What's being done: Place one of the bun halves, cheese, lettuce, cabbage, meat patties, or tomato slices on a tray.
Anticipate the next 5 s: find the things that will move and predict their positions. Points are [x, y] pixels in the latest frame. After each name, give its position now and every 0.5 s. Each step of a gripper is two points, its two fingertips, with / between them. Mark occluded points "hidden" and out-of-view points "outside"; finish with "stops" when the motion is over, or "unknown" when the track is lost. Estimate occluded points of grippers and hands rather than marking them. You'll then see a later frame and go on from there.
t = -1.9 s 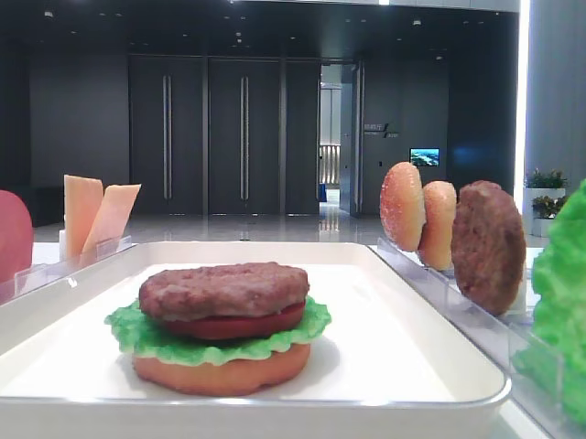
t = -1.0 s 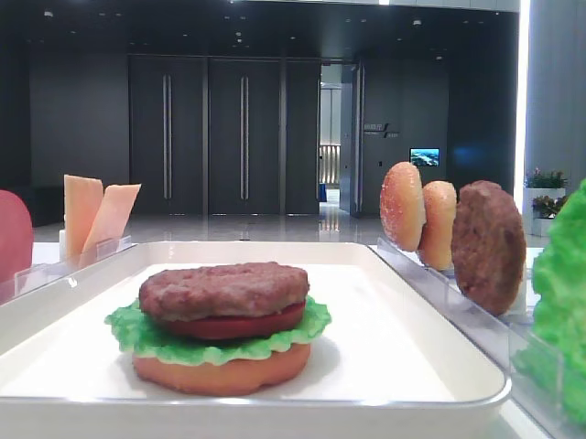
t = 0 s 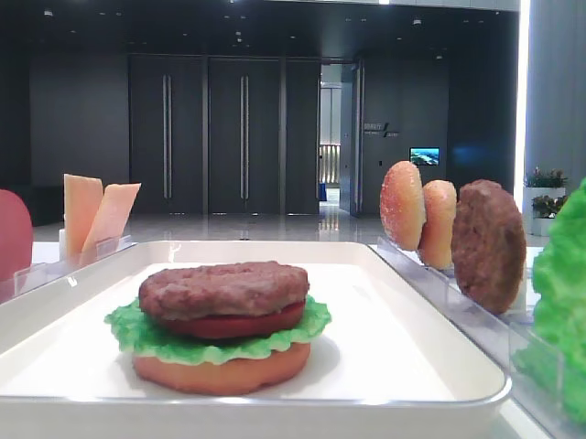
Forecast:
orange cheese slice: [109, 226] [109, 226] [109, 226] [109, 226] [109, 226] [109, 226] [109, 226] [112, 227] [115, 221] [131, 157] [121, 104]
robot's left gripper: outside outside outside/[9, 112] [15, 118]/[70, 120] [95, 159]/[149, 160] [104, 188]/[158, 189] [108, 209]/[154, 210] [121, 211]/[141, 211] [127, 204]/[131, 204] [134, 138]/[137, 138] [116, 78]/[120, 77]

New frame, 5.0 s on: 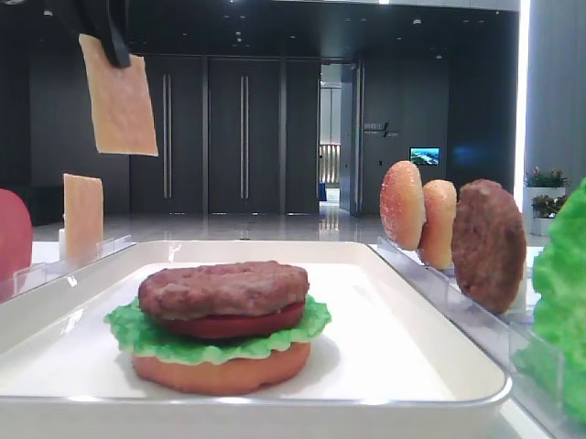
orange cheese slice: [120, 100] [160, 51] [182, 88] [237, 139] [249, 213] [236, 240] [224, 250] [218, 260] [218, 270] stops
robot's left gripper: [117, 74]/[121, 73] outside [175, 28]/[178, 22] [215, 98]/[217, 92] [231, 180]/[234, 175] [214, 205]/[217, 200] [198, 227]/[202, 223] [190, 239]/[194, 234] [162, 267]/[210, 217] [82, 193]/[135, 160] outside/[22, 91]

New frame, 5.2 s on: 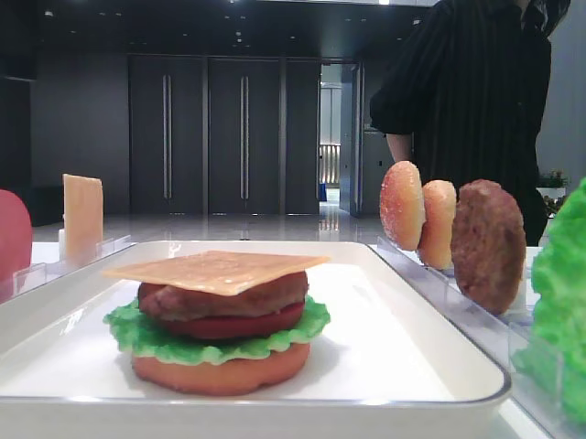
robot's left gripper: outside/[14, 89] outside outside outside outside outside outside outside outside outside outside

